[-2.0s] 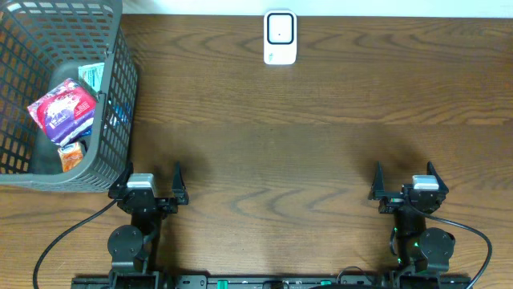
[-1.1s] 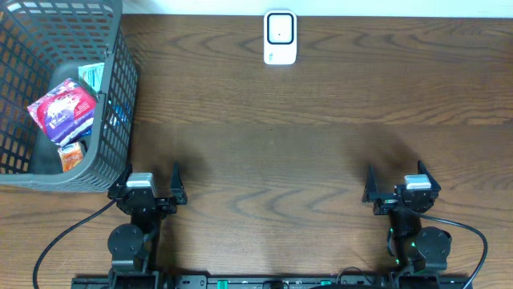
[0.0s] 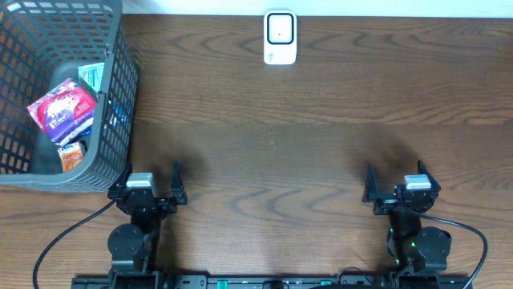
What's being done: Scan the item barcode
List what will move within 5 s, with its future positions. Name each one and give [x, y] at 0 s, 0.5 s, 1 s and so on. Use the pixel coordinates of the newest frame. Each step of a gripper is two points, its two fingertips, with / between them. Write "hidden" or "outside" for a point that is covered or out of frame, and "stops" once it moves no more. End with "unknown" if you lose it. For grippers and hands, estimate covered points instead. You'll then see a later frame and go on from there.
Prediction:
left gripper: [130, 163]/[176, 162] [130, 163]/[176, 162] [130, 163]/[176, 162] [130, 163]/[176, 162] [131, 159]/[180, 163] [134, 153]/[185, 163] [136, 146]/[190, 164] [119, 119]/[189, 133] [105, 70]/[163, 92] [40, 52]/[73, 76] [7, 59]/[31, 82]

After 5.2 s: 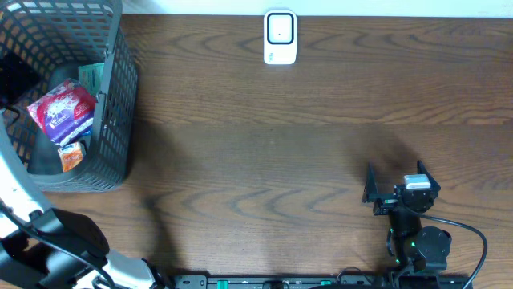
pink and purple packet: [63, 112] [63, 112] [63, 112] [64, 111] [64, 111] [65, 113] [66, 113] [65, 112] [66, 113] [32, 80] [104, 71]
left gripper: [12, 60]/[36, 84] [46, 68]/[71, 89] [61, 83]/[86, 97] [63, 89]/[86, 102] [64, 91]/[83, 103] [56, 82]/[73, 94] [52, 78]/[76, 91] [62, 93]/[87, 103] [65, 101]/[81, 108] [31, 74]/[45, 83] [99, 66]/[109, 78]

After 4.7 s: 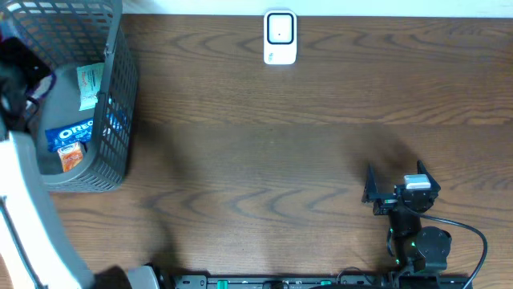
pink and purple packet: [14, 63] [163, 76] [239, 109] [255, 131] stops
left gripper: [13, 60]/[27, 70] [157, 70]/[164, 84] [238, 100]/[248, 108] [243, 102]/[269, 108] [77, 56]/[106, 70] [14, 59]/[38, 76] [32, 95]/[55, 109] [49, 113]/[72, 123] [55, 126]/[77, 132] [61, 139]/[80, 142] [53, 130]/[70, 133]

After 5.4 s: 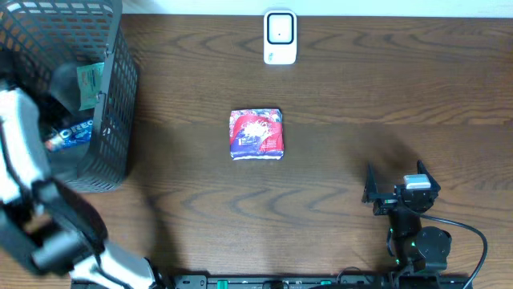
small orange packet: hidden [146, 73] [219, 87] [281, 110] [291, 117] [292, 116] [292, 116] [292, 116] [295, 119] [300, 123] [301, 125]
left gripper: [45, 117]/[59, 122] [115, 79]/[122, 94] [215, 82]/[224, 94] [275, 107]/[288, 114] [280, 109]/[298, 117] [249, 86]/[271, 95] [238, 84]/[260, 92] [254, 100]/[274, 105] [256, 91]/[276, 96] [253, 75]/[275, 83] [135, 54]/[157, 68]

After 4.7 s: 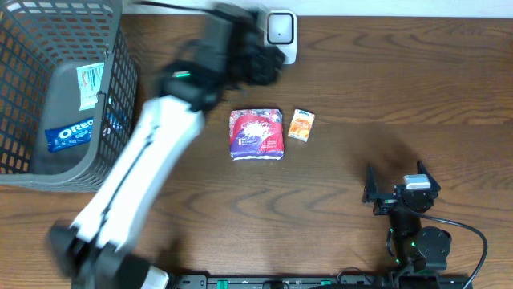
blue Oreo pack: [86, 130] [86, 130] [86, 130] [86, 130] [86, 130] [85, 129] [78, 123] [46, 89] [115, 46] [217, 107] [218, 133]
left gripper: [252, 68]/[274, 77] [56, 44]/[79, 63] [22, 72]/[43, 85] [50, 103]/[70, 115] [65, 121]/[78, 139] [69, 123]/[77, 137] [64, 117]/[69, 131] [29, 79]/[31, 98] [90, 21]/[82, 47] [205, 95]/[224, 96] [208, 118]/[228, 119]

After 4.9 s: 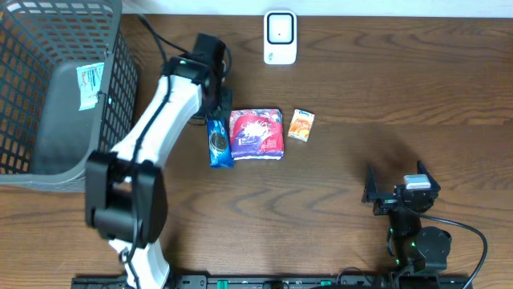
mint green packet: [92, 85] [92, 85] [92, 85] [92, 85] [92, 85] [92, 85] [92, 85] [106, 74] [142, 49] [188, 40] [279, 93]
left gripper: [208, 118]/[227, 118] [205, 119]/[234, 121] [100, 66]/[126, 77] [42, 40]/[66, 55] [57, 57]/[80, 68] [76, 74]/[97, 81] [83, 82]/[101, 88] [102, 74]/[110, 80] [137, 53]/[141, 63] [182, 45]/[185, 58] [271, 92]/[277, 102]

